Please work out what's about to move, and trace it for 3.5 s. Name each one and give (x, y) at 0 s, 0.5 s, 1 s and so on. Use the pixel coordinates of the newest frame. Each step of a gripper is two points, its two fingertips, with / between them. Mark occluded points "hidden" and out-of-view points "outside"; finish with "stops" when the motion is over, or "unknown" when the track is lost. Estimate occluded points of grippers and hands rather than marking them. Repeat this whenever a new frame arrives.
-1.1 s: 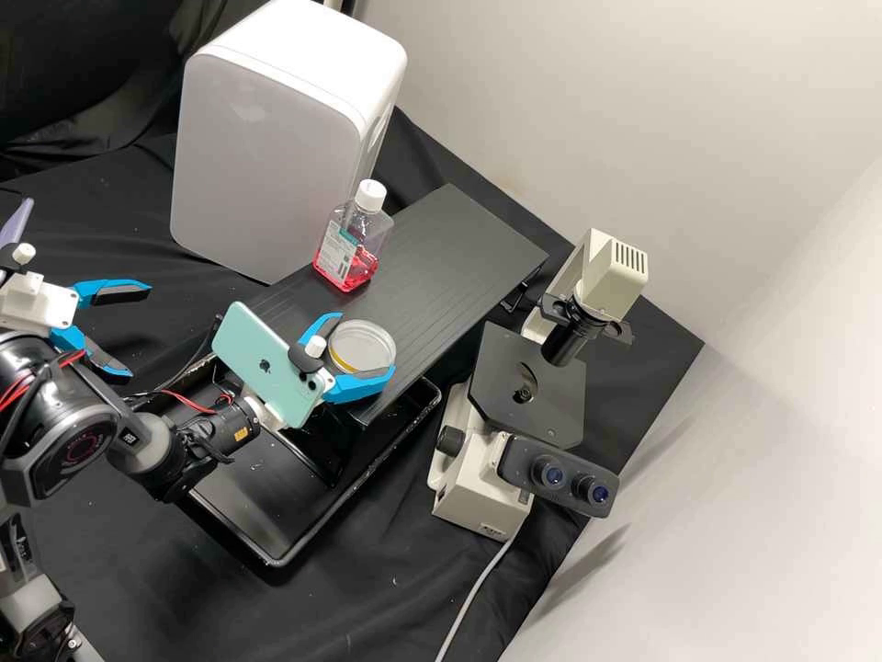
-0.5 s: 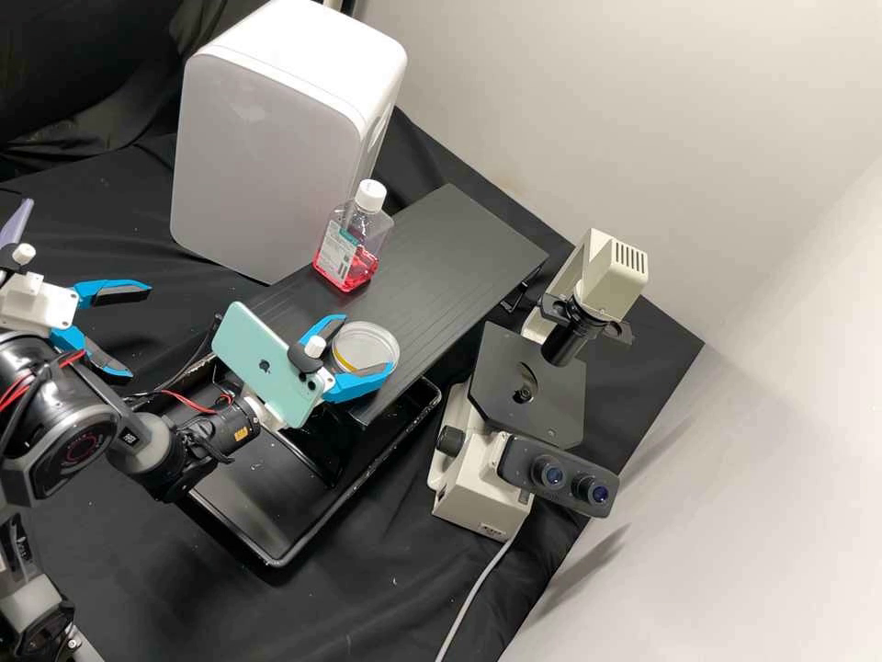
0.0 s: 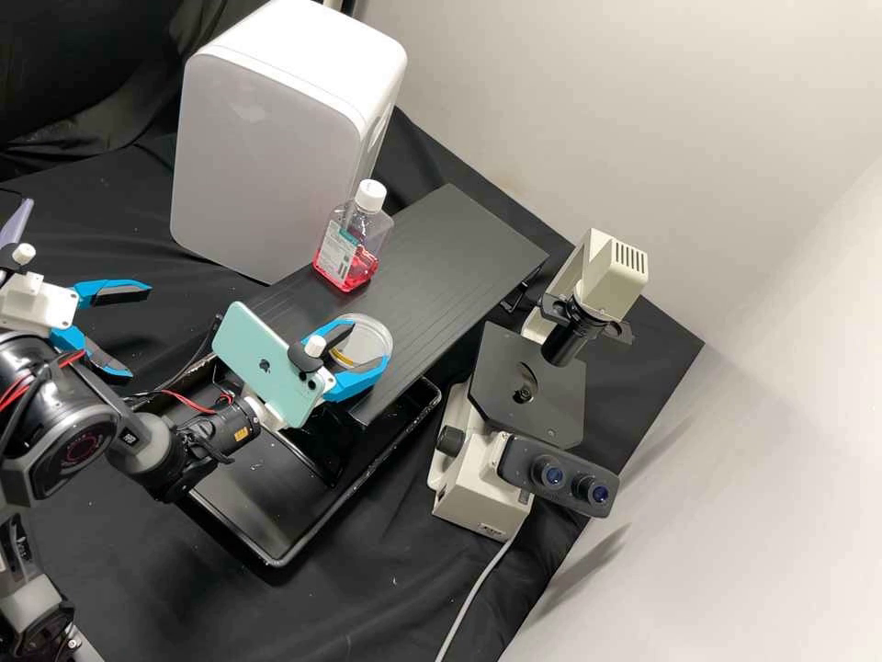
robot's right gripper: (388, 370)/(339, 321) (397, 385)/(323, 311) (397, 385)/(323, 311) (396, 385)/(322, 311) (396, 381)/(320, 314) (389, 370)/(340, 324) stops

